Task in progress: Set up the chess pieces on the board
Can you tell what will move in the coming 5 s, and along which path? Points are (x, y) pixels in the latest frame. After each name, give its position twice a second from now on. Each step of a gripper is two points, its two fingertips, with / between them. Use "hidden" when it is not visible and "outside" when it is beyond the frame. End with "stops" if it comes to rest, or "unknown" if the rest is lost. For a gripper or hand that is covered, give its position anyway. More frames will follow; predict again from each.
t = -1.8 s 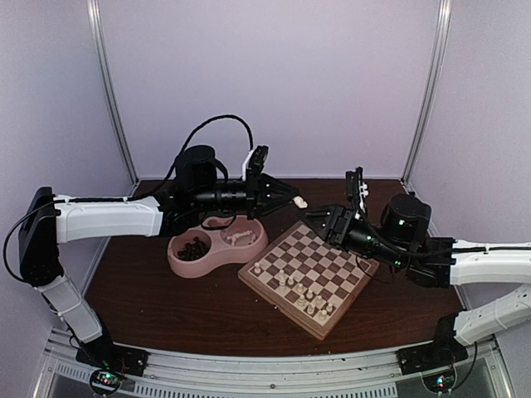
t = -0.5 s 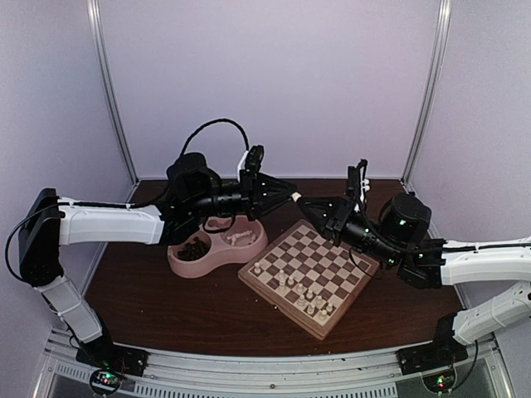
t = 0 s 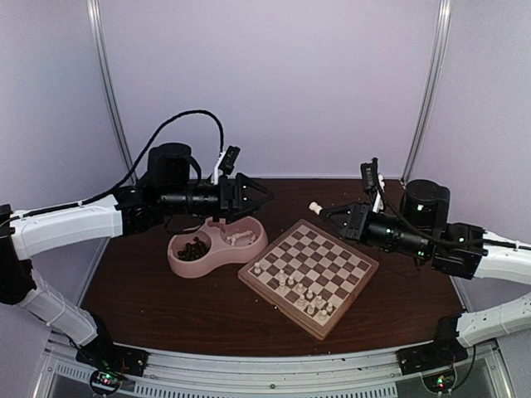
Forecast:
white chess knight: (317, 209) (318, 246) (294, 258) (273, 267) (265, 269) hidden hidden hidden hidden hidden hidden
robot's left gripper: (261, 206)/(273, 196) (204, 212)/(230, 209) (188, 216)/(217, 217) (187, 216)/(216, 219) (178, 216)/(207, 219) (175, 219)/(204, 223) (175, 220)/(205, 224) stops
robot's right gripper: (322, 213)/(323, 214) (324, 243)/(326, 242) (309, 266)/(311, 265) (275, 267)/(277, 265) (268, 270)/(270, 269) (266, 270)/(268, 269) (267, 272)/(269, 271) (266, 277)/(271, 272) (263, 275)/(270, 269) (262, 271)/(269, 266) (264, 268)/(265, 266)

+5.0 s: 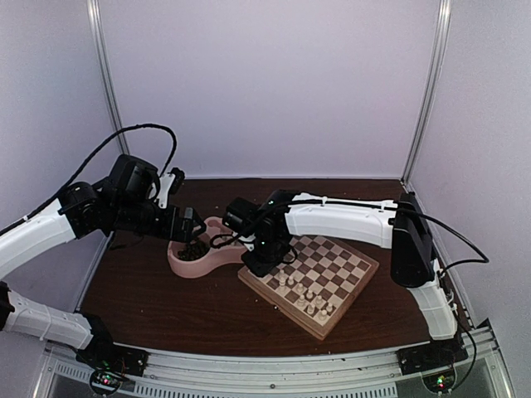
white chess pawn: (233, 240) (233, 240) (233, 240) (233, 240) (233, 240) (233, 240) (234, 241) (235, 241) (232, 224) (240, 217) (246, 205)
white chess bishop: hidden hidden hidden hidden (243, 235) (243, 235) (244, 235) (245, 233) (242, 209) (247, 199) (251, 182)
white chess pawn: (231, 238) (231, 238) (231, 238) (231, 238) (231, 238) (231, 238) (232, 239) (232, 240) (229, 221) (235, 214) (239, 201)
robot's left gripper: (175, 223)/(205, 227) (175, 223)/(205, 228) (176, 224)/(206, 229) (187, 226)/(209, 232) (212, 221)/(225, 227) (227, 230)/(238, 238) (233, 234)/(241, 241) (237, 237)/(240, 240) (232, 214)/(235, 217) (237, 209)/(240, 211) (243, 193)/(247, 193)
robot's right gripper: (264, 268)/(265, 266) (264, 268)/(265, 267) (263, 270)/(267, 267) (263, 258)/(273, 251) (292, 241)/(303, 233) (301, 234)/(313, 226) (301, 233)/(313, 225) (302, 232)/(314, 224) (297, 232)/(309, 227) (276, 221)/(287, 220) (263, 220)/(274, 221)

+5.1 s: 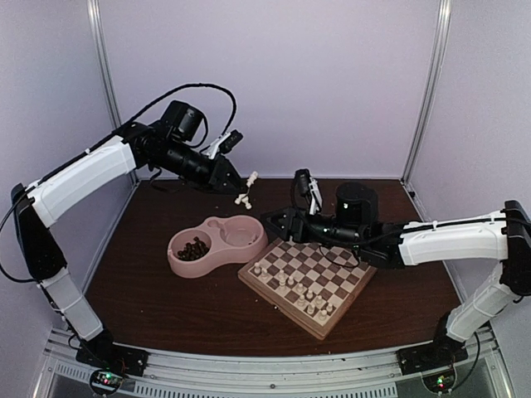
white chess pawn: (246, 203) (246, 206) (248, 206) (246, 206) (250, 209) (271, 225) hidden hidden (335, 290) stops
white chess bishop: (251, 180) (251, 180) (252, 180) (252, 182) (251, 185) (241, 189) (238, 197) (236, 205) stops
white chess pawn: (240, 199) (239, 201) (241, 201) (241, 203) (239, 205) (231, 208) (228, 214) (226, 221) stops
robot's left gripper: (243, 191)/(247, 191) (243, 193)/(245, 191) (244, 193)/(247, 192) (244, 196)/(247, 194) (244, 198)/(247, 196) (235, 197)/(239, 197) (229, 211)/(233, 212) (228, 215)/(232, 216) stops
robot's right gripper: (261, 218)/(272, 219) (251, 209)/(257, 211) (247, 215)/(251, 217) (248, 208)/(250, 209) (249, 208)/(250, 209) (264, 223)/(266, 223) (325, 267)/(328, 266) (336, 287)/(338, 285) (334, 290)/(339, 287) (331, 288)/(343, 280) (334, 282)/(344, 276)

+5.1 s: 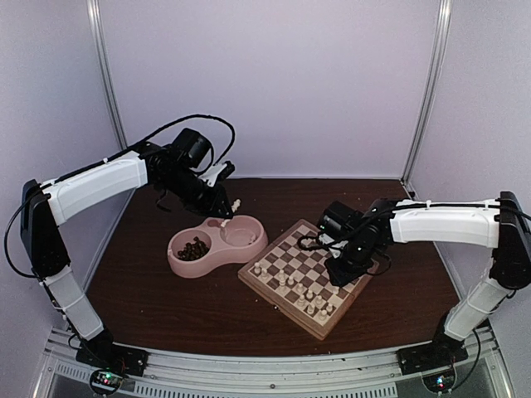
white chess pawn: (336, 289) (336, 290) (336, 291) (336, 291) (333, 290) (308, 279) (284, 267) (274, 266) stops
robot's right gripper: (333, 282)/(341, 277) (334, 286)/(340, 283) (334, 287)/(340, 283) (335, 288)/(341, 284) (337, 287)/(340, 285) (307, 257)/(310, 256) (281, 258)/(284, 256) (275, 263)/(277, 262) (273, 265)/(275, 264) (270, 268)/(276, 264) (271, 259)/(279, 254)

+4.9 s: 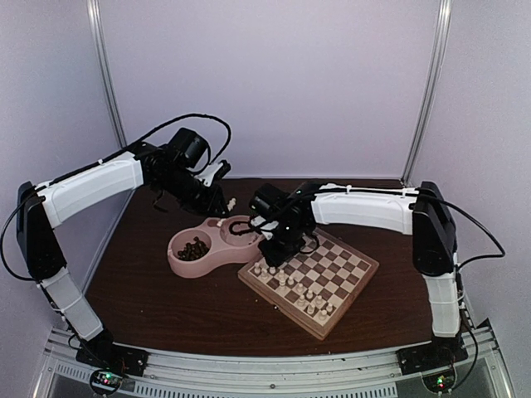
white chess bishop: (231, 205) (237, 221) (243, 235) (248, 244) (251, 249) (252, 247) (253, 247) (260, 237) (266, 224) (263, 204) (261, 197)
white chess pawn: (222, 221) (227, 237) (233, 249) (237, 256) (240, 260) (240, 259) (244, 255) (250, 244) (251, 231) (246, 209) (242, 201)
robot's left gripper: (223, 215)/(227, 215) (232, 232)/(235, 233) (244, 249)/(247, 252) (245, 252)/(247, 255) (246, 252)/(248, 256) (246, 251)/(247, 254) (244, 248)/(248, 256) (236, 243)/(243, 255) (240, 223)/(245, 237) (238, 199)/(243, 215) (239, 200)/(244, 213)
robot's right gripper: (270, 263)/(277, 258) (273, 239)/(283, 234) (256, 236)/(271, 234) (256, 239)/(267, 239) (254, 240)/(262, 240) (253, 239)/(261, 239) (255, 239)/(258, 239) (273, 230)/(276, 230) (276, 217)/(278, 218) (273, 197)/(274, 199) (272, 191)/(273, 194)

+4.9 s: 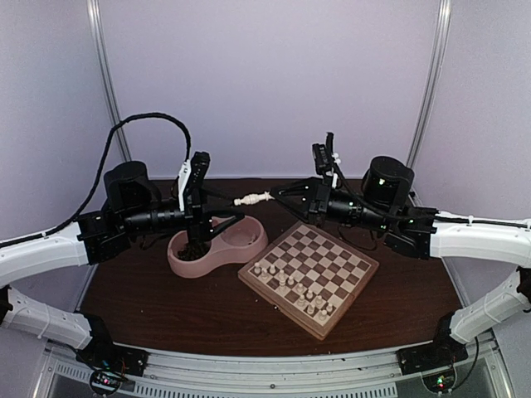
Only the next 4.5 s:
white chess bishop: (261, 197) (261, 197) (262, 198) (265, 204) (289, 215) (329, 218) (345, 221) (348, 221) stops
white chess pawn: (242, 201) (244, 200) (244, 200) (245, 203) (245, 208) hidden hidden (264, 259) stops
robot's left gripper: (239, 201)/(244, 214) (237, 195)/(241, 206) (238, 197)/(240, 203) (238, 200)/(239, 202) (237, 203)/(238, 205) (250, 229)/(252, 230) (259, 243)/(261, 245) (264, 255)/(266, 256) (264, 260)/(265, 261) (260, 256)/(270, 265)
robot's right gripper: (272, 191)/(273, 194) (273, 191)/(273, 193) (273, 191)/(273, 193) (273, 197)/(274, 199) (295, 208)/(298, 210) (347, 211)/(350, 211) (353, 215)/(357, 215) (357, 215)/(360, 215) stops

